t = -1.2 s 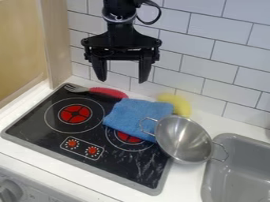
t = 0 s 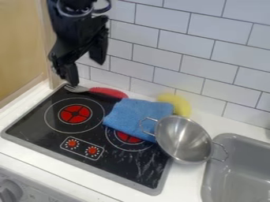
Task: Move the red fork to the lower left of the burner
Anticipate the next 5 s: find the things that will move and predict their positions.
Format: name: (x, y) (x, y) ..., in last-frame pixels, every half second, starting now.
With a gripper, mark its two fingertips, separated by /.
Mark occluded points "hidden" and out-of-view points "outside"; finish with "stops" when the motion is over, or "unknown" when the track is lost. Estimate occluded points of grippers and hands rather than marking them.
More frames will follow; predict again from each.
red-handled fork: (97, 91) (97, 91) (97, 91) (97, 91) (97, 91) (97, 91) (97, 91) (98, 91) (98, 87) (97, 79) (84, 80)
black robot gripper: (75, 86)/(100, 65) (79, 94)/(98, 73) (90, 90)/(104, 72) (94, 91)/(107, 75) (95, 97)/(106, 81) (95, 101)/(105, 86) (94, 101)/(103, 88) (96, 96)/(100, 90) (96, 93)/(101, 86) (95, 85)/(99, 77) (81, 87)/(88, 78)

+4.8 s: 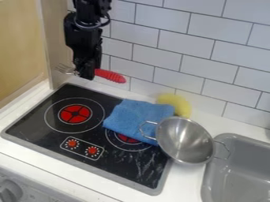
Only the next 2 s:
red-handled fork: (92, 73) (72, 90) (52, 107) (46, 121) (50, 134)
black robot gripper: (90, 80)/(95, 72) (69, 98)/(76, 88) (48, 115)/(57, 103) (41, 130)/(51, 117) (45, 142)/(55, 129)

